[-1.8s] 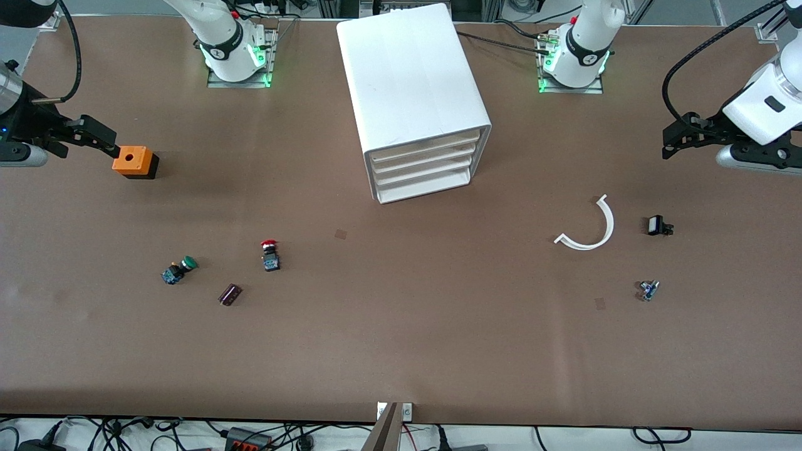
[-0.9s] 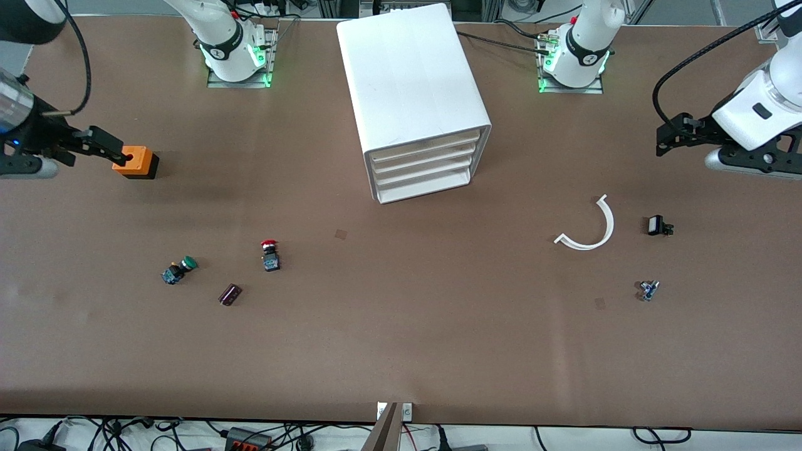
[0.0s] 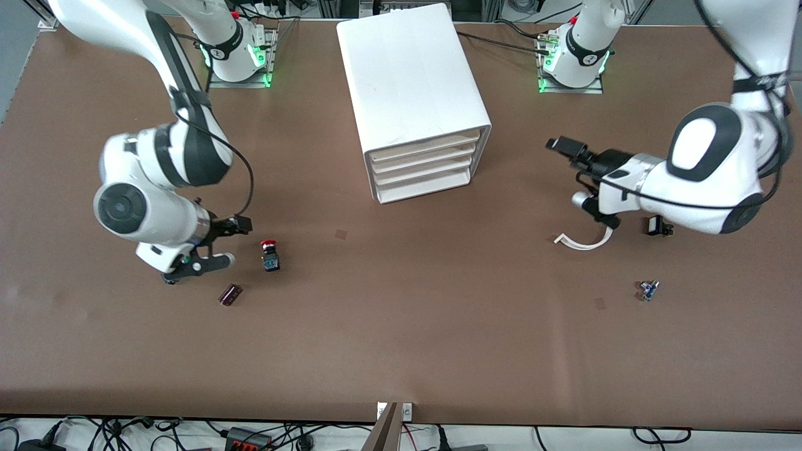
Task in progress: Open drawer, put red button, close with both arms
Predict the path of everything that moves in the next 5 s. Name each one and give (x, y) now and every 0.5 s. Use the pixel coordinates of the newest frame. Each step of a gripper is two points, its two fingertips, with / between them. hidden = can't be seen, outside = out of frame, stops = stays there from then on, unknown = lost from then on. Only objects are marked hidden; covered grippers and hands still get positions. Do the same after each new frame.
red push button: (271, 256) (271, 256) (271, 256) (271, 256) (273, 256) (272, 269) (318, 246) (366, 220) (418, 188) hidden hidden
white cabinet drawer: (414, 95) (414, 95) (414, 95) (414, 95) (414, 97) (421, 139) (422, 145) stops
robot's left gripper: (546, 144)/(567, 163) (475, 162)/(490, 182) (451, 157)/(457, 174) (443, 153)/(446, 164) (442, 157)/(443, 161) (451, 191)/(452, 195) (472, 205)/(478, 225) (522, 198)/(544, 220) (570, 216)/(603, 232) (570, 231)/(602, 245) (571, 231)/(603, 245)
robot's right gripper: (207, 240)/(244, 232) (243, 265)/(277, 257) (256, 262)/(287, 255) (258, 262)/(287, 254) (267, 262)/(280, 258) (262, 279)/(277, 274) (293, 267)/(309, 259) (354, 239)/(369, 229) (402, 212)/(417, 204) (424, 197)/(438, 189) (420, 196)/(434, 189)

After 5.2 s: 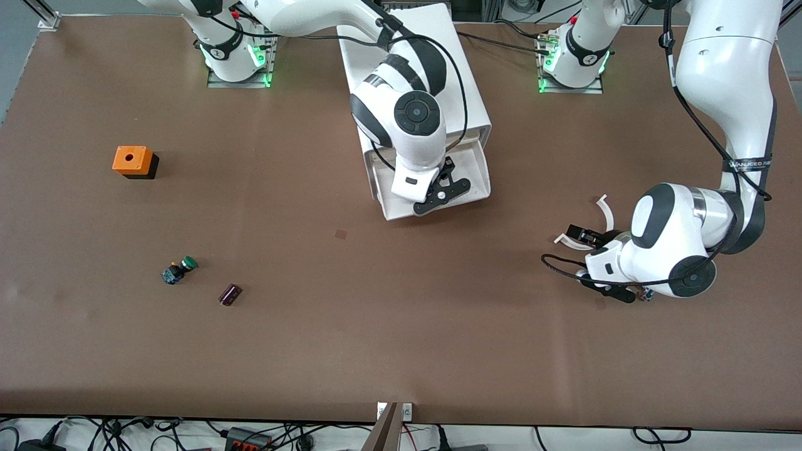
white cabinet drawer: (424, 149) (424, 149) (424, 149) (424, 149) (424, 149) (424, 149) (424, 149) (421, 137) (415, 106) (414, 95) (414, 95)
robot's left gripper: (571, 231)/(603, 244) (570, 231)/(602, 244) (570, 231)/(602, 244) (570, 231)/(602, 244) (567, 232)/(599, 243) (509, 234)/(544, 238) (448, 232)/(482, 227) (422, 204)/(457, 200) (414, 173)/(448, 169) stops
robot's right gripper: (417, 194)/(431, 186) (419, 186)/(433, 179) (413, 191)/(437, 180) (366, 223)/(407, 214) (258, 253)/(303, 248) (178, 262)/(224, 259) (134, 252)/(181, 252) (62, 227)/(110, 228) (47, 209)/(96, 209) (60, 191)/(107, 192) (65, 178)/(112, 179)

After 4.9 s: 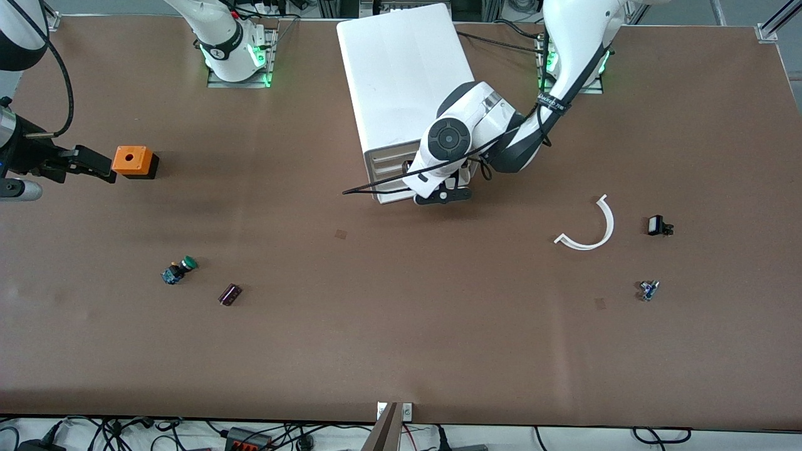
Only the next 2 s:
robot's left gripper: (414, 171)/(448, 167) (436, 199)/(471, 195) (516, 228)/(557, 226) (600, 210)/(647, 216) (653, 174)/(704, 179)

